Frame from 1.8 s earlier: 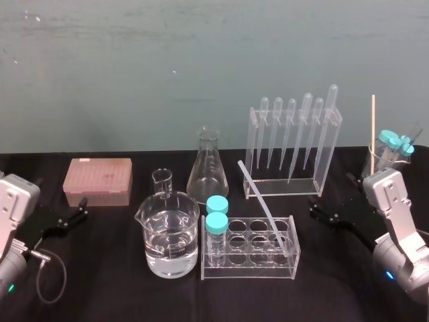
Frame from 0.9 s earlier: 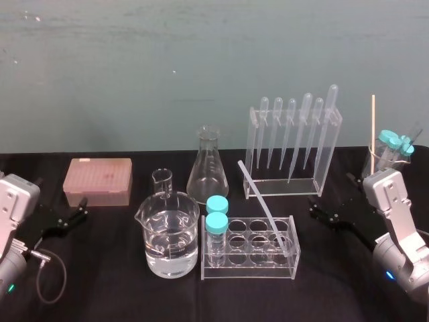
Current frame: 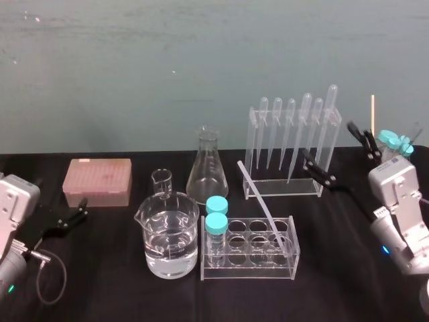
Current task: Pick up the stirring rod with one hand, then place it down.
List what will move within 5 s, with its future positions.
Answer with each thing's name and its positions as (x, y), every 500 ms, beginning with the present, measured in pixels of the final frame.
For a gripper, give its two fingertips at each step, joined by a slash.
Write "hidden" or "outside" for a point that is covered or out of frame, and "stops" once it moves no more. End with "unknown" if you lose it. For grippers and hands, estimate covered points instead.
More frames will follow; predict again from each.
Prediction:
translucent white stirring rod: (264, 209) (264, 209) (264, 209) (264, 209) (264, 209) (264, 209) (265, 209) (272, 185) (279, 161) stops
robot's right gripper: (307, 149)/(348, 125) (247, 155)/(283, 124) (233, 179)/(262, 158) (232, 192)/(260, 173) (233, 190)/(258, 173) (240, 185)/(252, 177) (247, 183)/(250, 181) (253, 156)/(256, 154) (270, 123)/(273, 121) (273, 139)/(276, 137) (273, 137)/(276, 135)

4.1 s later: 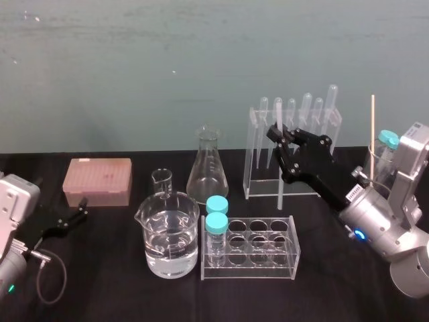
translucent white stirring rod: (280, 156) (281, 159) (281, 161) (282, 164) (281, 164) (280, 164) (280, 164) (281, 164) (282, 164) (283, 164) (281, 167)
robot's right gripper: (272, 128)/(275, 126) (273, 139)/(276, 136) stops

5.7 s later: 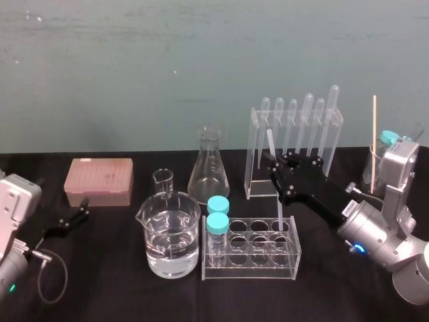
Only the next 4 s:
translucent white stirring rod: (276, 180) (268, 189) (267, 199) (267, 199) (267, 204) (266, 208) stops
robot's right gripper: (264, 153)/(267, 151) (252, 163)/(254, 161) (249, 175)/(251, 173) (249, 174)/(251, 171) (245, 175)/(252, 167) (238, 180)/(257, 161) (258, 133)/(290, 109) (300, 163)/(334, 150) (297, 170)/(331, 157)

